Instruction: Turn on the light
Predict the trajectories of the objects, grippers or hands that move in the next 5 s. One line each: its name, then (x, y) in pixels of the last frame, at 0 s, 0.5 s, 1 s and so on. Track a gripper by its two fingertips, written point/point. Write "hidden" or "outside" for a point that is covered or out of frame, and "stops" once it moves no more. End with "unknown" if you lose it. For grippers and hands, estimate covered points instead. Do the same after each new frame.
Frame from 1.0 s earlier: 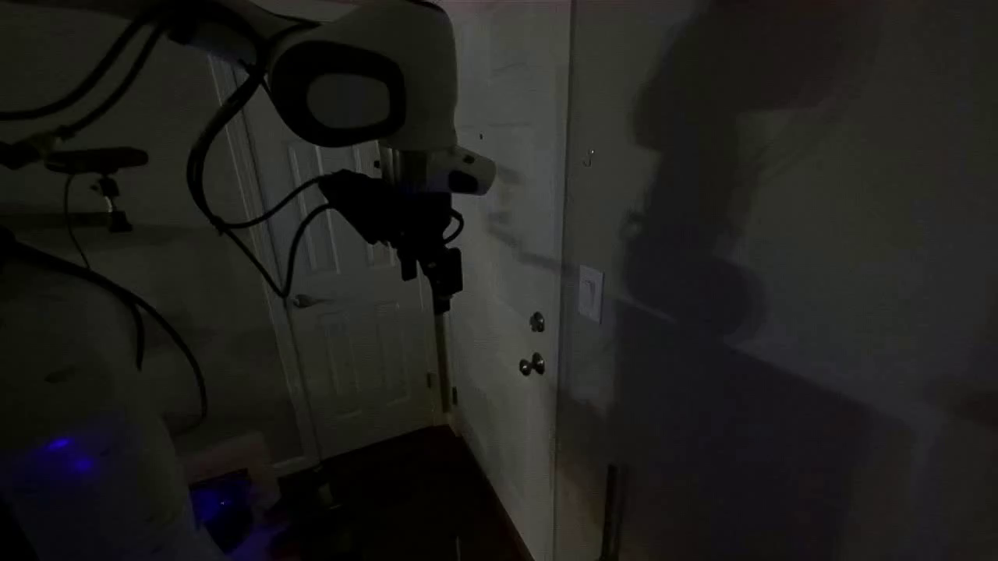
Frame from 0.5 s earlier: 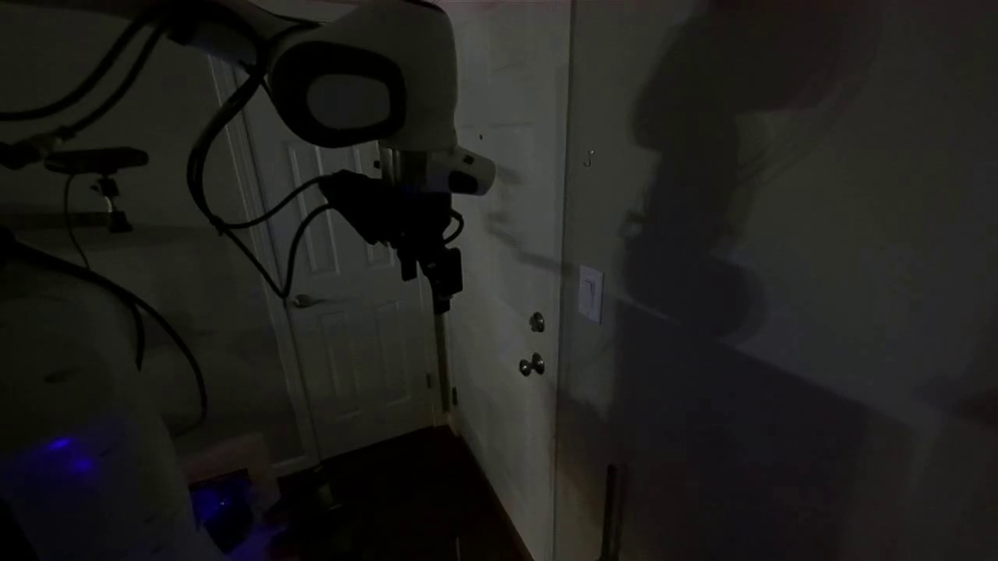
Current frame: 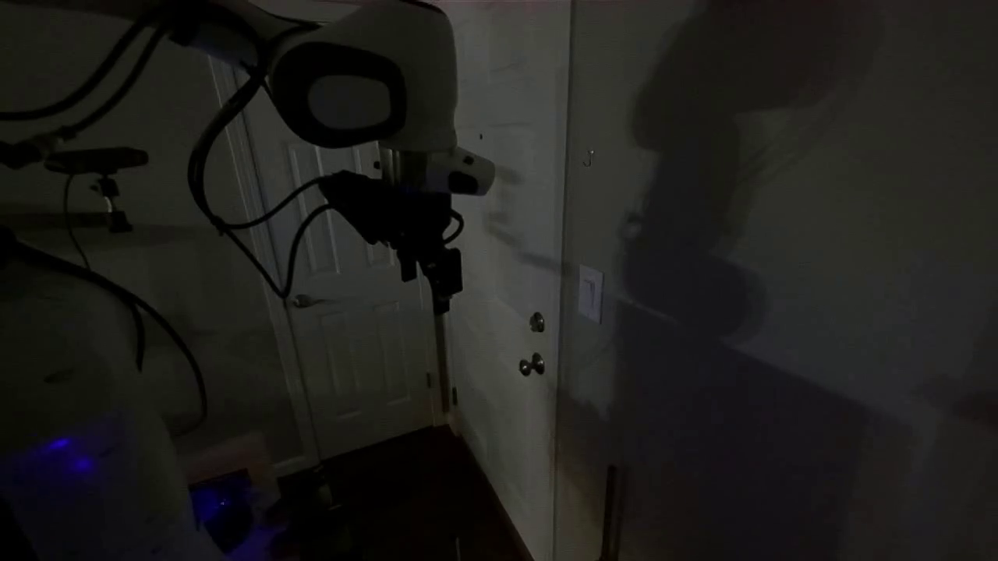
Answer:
gripper: (440, 312)/(411, 282) (453, 303)/(421, 281) (469, 304)/(435, 288) (503, 308)/(471, 300) (514, 310)/(483, 303) (514, 309)/(483, 303) (521, 317)/(491, 310) (542, 323)/(523, 318) (563, 313)/(559, 312) (573, 303)/(572, 303) (578, 298)/(577, 298)

